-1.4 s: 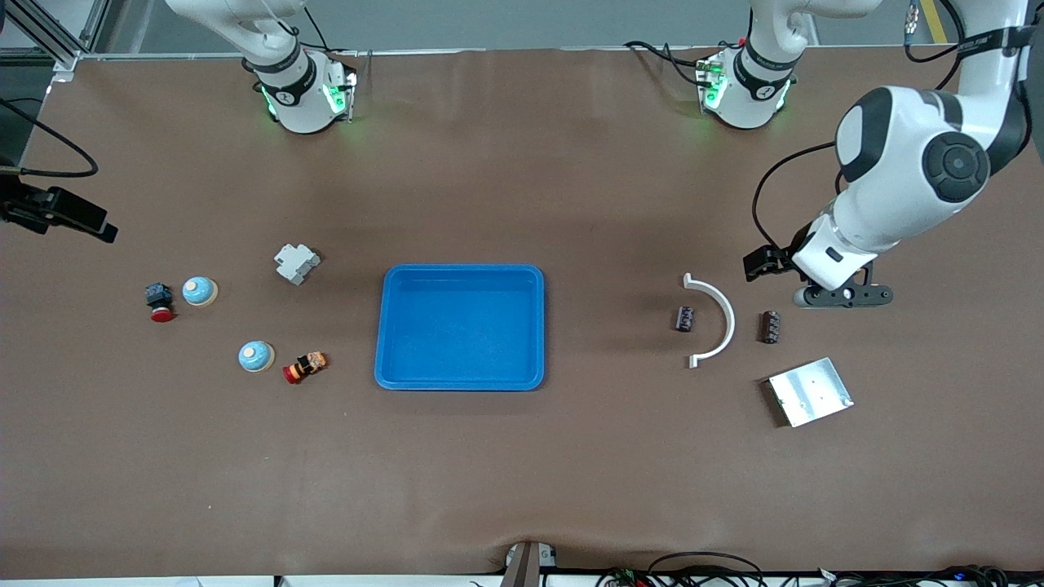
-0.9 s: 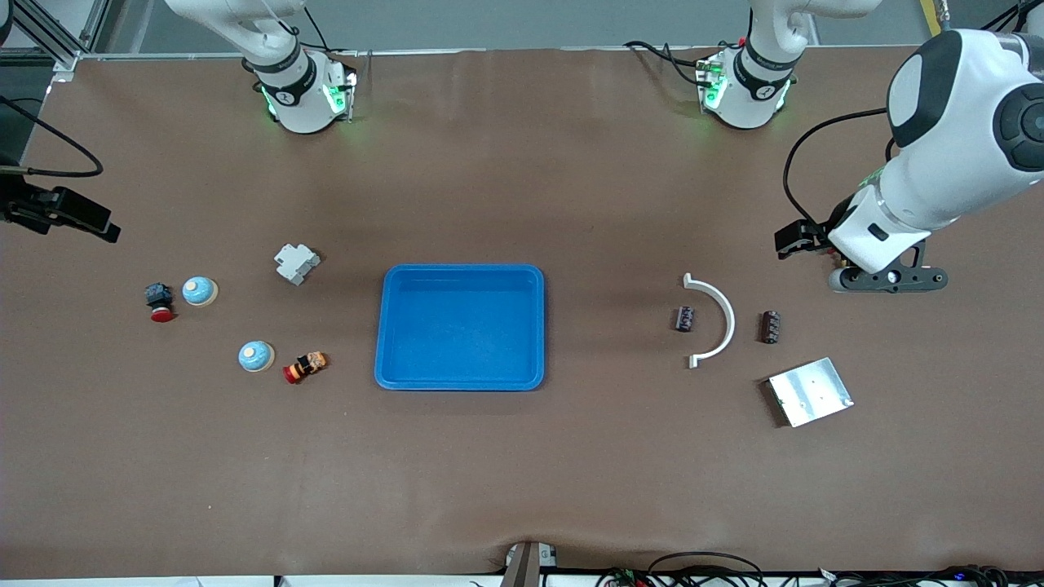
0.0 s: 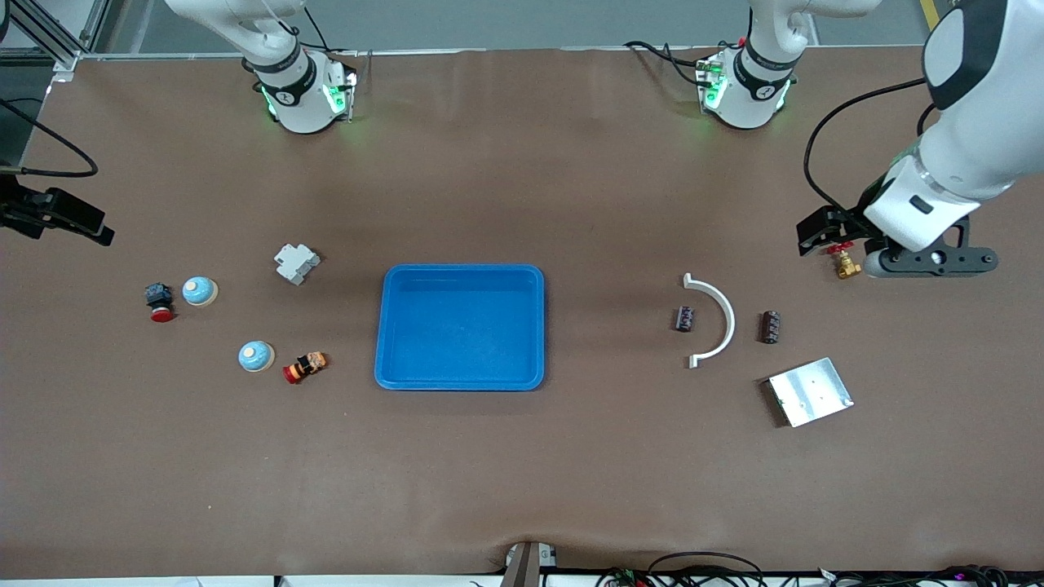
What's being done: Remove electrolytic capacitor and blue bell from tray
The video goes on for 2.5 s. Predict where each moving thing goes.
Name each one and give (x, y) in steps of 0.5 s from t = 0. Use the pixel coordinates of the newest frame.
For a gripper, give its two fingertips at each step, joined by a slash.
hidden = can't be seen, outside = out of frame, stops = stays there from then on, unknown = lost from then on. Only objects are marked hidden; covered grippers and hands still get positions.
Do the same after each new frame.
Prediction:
robot's left gripper: (804, 251)/(865, 251) (834, 248)/(898, 247) (859, 229)/(928, 231) (856, 200)/(927, 203) (863, 189)/(935, 191) (858, 182)/(931, 186)

